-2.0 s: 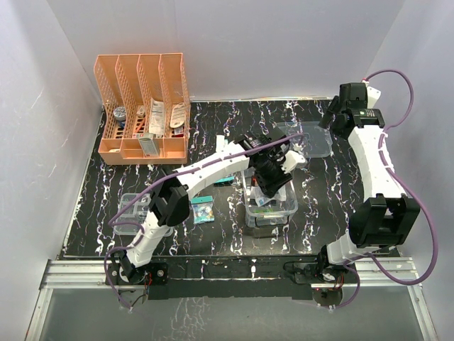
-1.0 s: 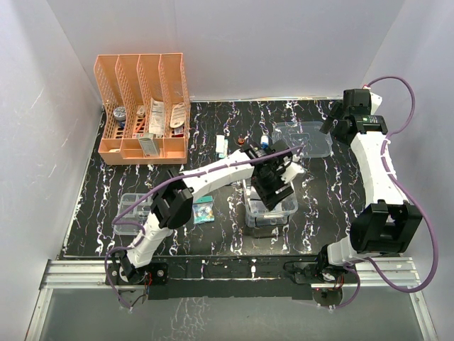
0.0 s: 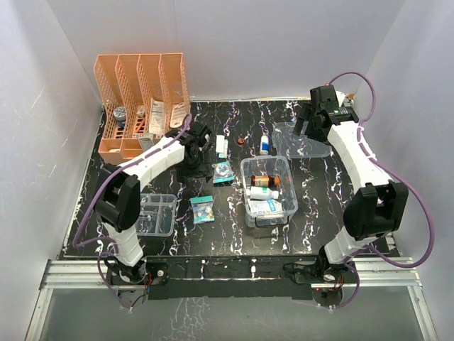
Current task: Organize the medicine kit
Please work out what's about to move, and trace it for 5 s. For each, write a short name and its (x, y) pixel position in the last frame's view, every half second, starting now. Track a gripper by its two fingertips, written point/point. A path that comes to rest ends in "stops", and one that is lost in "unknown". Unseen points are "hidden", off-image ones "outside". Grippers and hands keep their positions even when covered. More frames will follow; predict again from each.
teal-topped bag with colourful contents: (203, 210) (203, 210) (204, 208) (209, 196) (214, 186) hidden hidden hidden (261, 203) stops
robot's left gripper: (189, 183)/(205, 181) (198, 201)/(214, 199) (200, 209)/(215, 206) (199, 219)/(207, 218) (215, 175)/(220, 176) (248, 156)/(252, 159) (270, 187)/(273, 193) (259, 201)/(260, 207) (264, 198)/(266, 210) (225, 126)/(237, 131) (215, 143)/(230, 141)
robot's right gripper: (301, 134)/(325, 142) (300, 135)/(325, 143) (301, 141)/(325, 148) (300, 143)/(324, 150) (301, 138)/(325, 145) (311, 129)/(335, 138) (321, 134)/(344, 144) (324, 138)/(347, 149) stops

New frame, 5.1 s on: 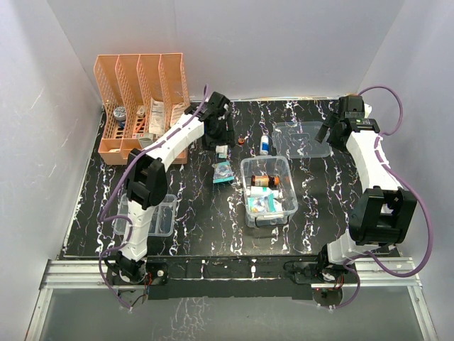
robot's left gripper: (216, 150)/(231, 147) (214, 169)/(228, 166) (216, 173)/(230, 170) (221, 173)/(228, 172) (222, 171)/(223, 171) (215, 169)/(226, 169) (215, 171)/(230, 171) (218, 178)/(228, 178) (218, 180)/(219, 180) (215, 167)/(230, 168) (211, 169)/(230, 169)
robot's right gripper: (323, 141)/(347, 152) (324, 144)/(348, 155) (325, 144)/(348, 155) (325, 144)/(349, 154) (311, 148)/(335, 155) (293, 149)/(318, 151) (294, 150)/(318, 153) (296, 153)/(321, 155) stops

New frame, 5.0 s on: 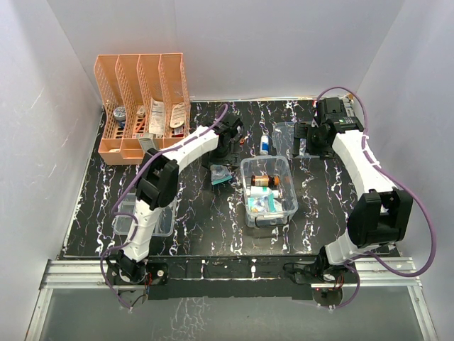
clear bag with teal strip: (221, 174) (219, 172) (230, 155) (241, 139) (263, 174) (265, 194) (265, 200) (265, 203) (267, 201) stops
robot's left gripper: (211, 169)/(230, 170) (213, 171)/(220, 171) (220, 159)/(221, 159) (241, 139)/(242, 139) (261, 175)/(261, 176) (265, 194)/(265, 195) (266, 204)/(266, 205) (268, 200)/(264, 212) (255, 151)/(264, 164) (162, 147)/(180, 153) (150, 193)/(168, 191)
robot's right gripper: (295, 155)/(319, 157) (295, 156)/(319, 158) (296, 155)/(320, 158) (299, 151)/(323, 156) (303, 150)/(327, 156) (305, 150)/(330, 155) (312, 153)/(337, 159) stops

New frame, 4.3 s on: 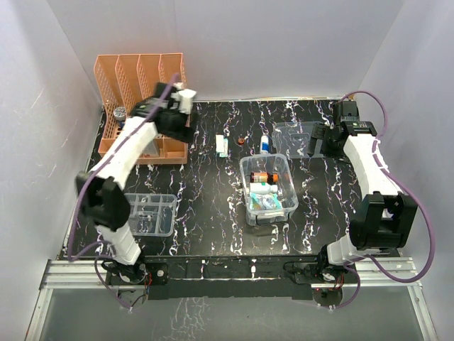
clear divided tray: (145, 215) (145, 215) (145, 215) (145, 215) (145, 214) (151, 213) (171, 201) (184, 197) (194, 196) (201, 195) (201, 195)
robot's left gripper: (180, 136)/(195, 142) (153, 172)/(172, 173) (149, 200)/(167, 197) (151, 211)/(165, 208) (158, 209)/(169, 207) (165, 208)/(165, 208) (184, 195)/(184, 195) (207, 192)/(207, 192) (213, 191)/(216, 191) (215, 177)/(224, 177) (216, 140)/(233, 141)

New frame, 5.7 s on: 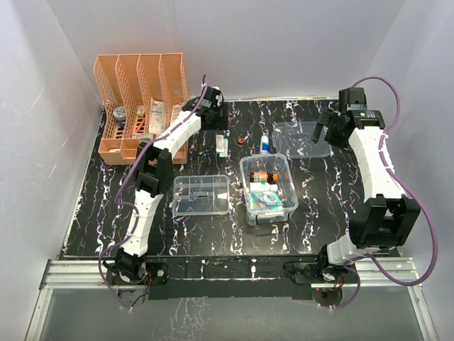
narrow teal and white sachet: (224, 148) (224, 148) (224, 149) (224, 149) (222, 151) (220, 158) (219, 161) (219, 161) hidden hidden hidden
robot's left gripper: (208, 128)/(224, 128) (209, 141)/(225, 140) (210, 143)/(226, 142) (215, 146)/(230, 147) (222, 149)/(224, 150) (221, 156)/(221, 156) (219, 152)/(219, 152) (216, 166)/(216, 166) (220, 187)/(220, 187) (225, 195)/(225, 195) (224, 197)/(224, 197)
robot's right gripper: (317, 141)/(342, 150) (317, 143)/(342, 151) (317, 143)/(342, 151) (316, 147)/(341, 155) (316, 151)/(341, 158) (315, 153)/(340, 161) (312, 156)/(337, 164) (311, 158)/(335, 166) (310, 164)/(334, 171) (313, 161)/(338, 169) (314, 162)/(339, 169)

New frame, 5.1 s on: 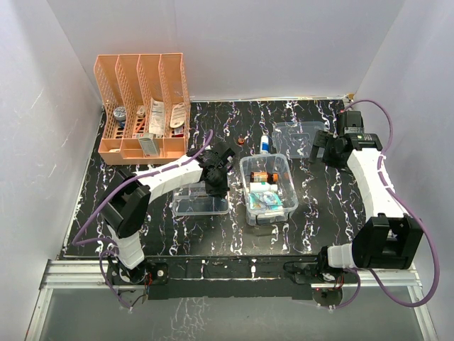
robot's left gripper: (224, 197)/(224, 197) (222, 200)/(222, 200) (218, 202)/(226, 201) (219, 192)/(230, 191) (214, 170)/(228, 171) (207, 163)/(220, 167) (213, 156)/(224, 163) (213, 158)/(223, 165) (214, 157)/(225, 164) (216, 160)/(222, 165) (215, 161)/(215, 161)
robot's right gripper: (313, 162)/(338, 169) (296, 140)/(322, 143) (279, 151)/(305, 151) (279, 154)/(305, 155) (272, 155)/(298, 155) (268, 151)/(294, 150) (262, 155)/(288, 155) (258, 154)/(284, 158) (256, 159)/(282, 161) stops

